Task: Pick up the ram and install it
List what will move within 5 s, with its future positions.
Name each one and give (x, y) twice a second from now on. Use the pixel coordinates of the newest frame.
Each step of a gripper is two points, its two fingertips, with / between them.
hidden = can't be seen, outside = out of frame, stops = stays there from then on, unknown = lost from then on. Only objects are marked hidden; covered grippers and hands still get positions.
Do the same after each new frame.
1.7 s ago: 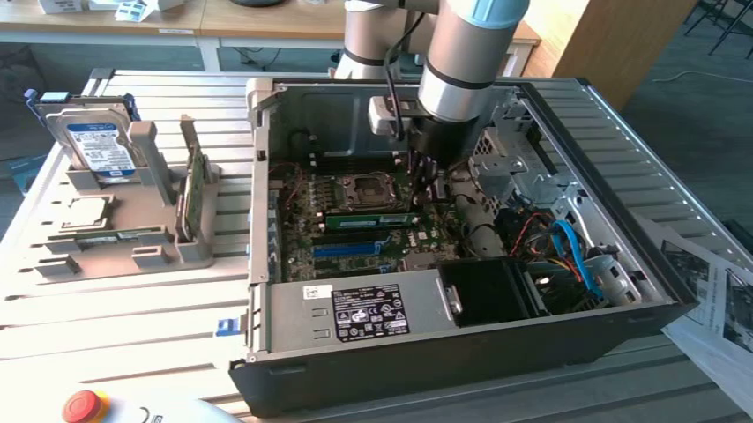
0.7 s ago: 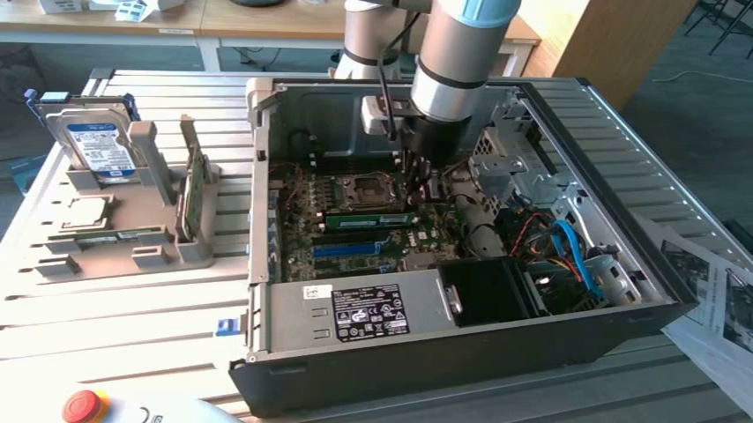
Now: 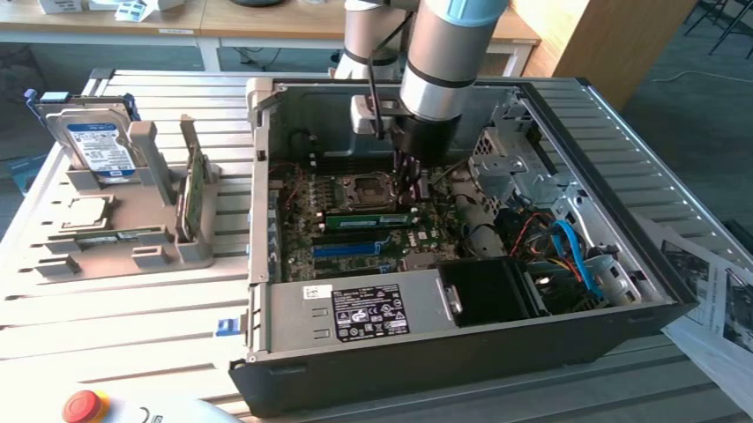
gripper: (399, 210)/(399, 210) (393, 210)/(393, 210) (383, 210)/(383, 210) (376, 210)/(376, 211) (370, 211)/(370, 211) stops

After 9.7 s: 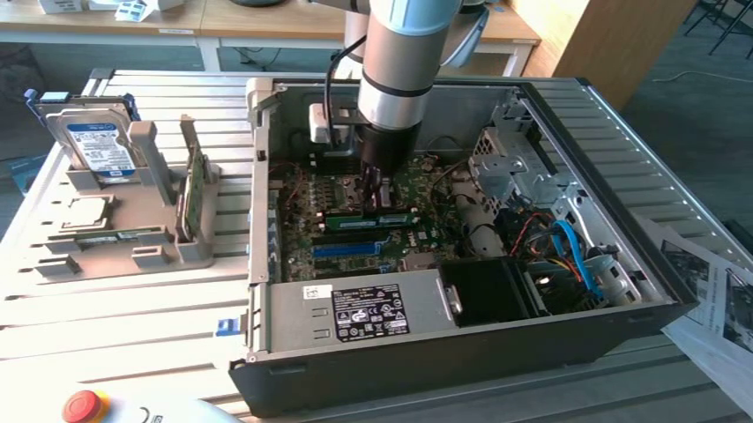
gripper: (366, 218)/(366, 218) (366, 218)/(366, 218) (366, 218)/(366, 218) (366, 218)/(366, 218) (366, 219)/(366, 219) (366, 219)/(366, 219) (366, 218)/(366, 218) (367, 216)/(367, 216) (367, 211)/(367, 211) (368, 206)/(368, 206) (369, 201)/(369, 201)

